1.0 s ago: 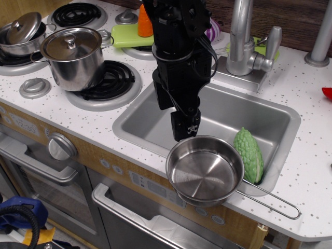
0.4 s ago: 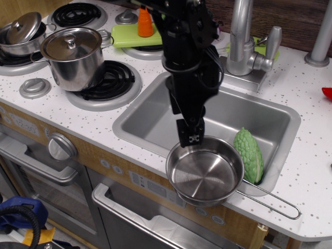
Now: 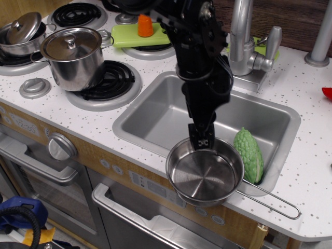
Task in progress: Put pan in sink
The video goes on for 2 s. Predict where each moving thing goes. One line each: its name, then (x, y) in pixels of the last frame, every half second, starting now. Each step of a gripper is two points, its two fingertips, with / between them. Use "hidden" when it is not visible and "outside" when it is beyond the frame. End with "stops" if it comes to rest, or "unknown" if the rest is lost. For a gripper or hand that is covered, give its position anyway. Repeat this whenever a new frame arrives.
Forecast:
steel pan with wire handle: (206, 172) (212, 169) (218, 167) (208, 151) (188, 119)
black robot gripper: (203, 149)/(195, 118) (203, 158)/(201, 134) (204, 168)/(208, 150) (205, 141)/(206, 130) (184, 106)/(190, 100)

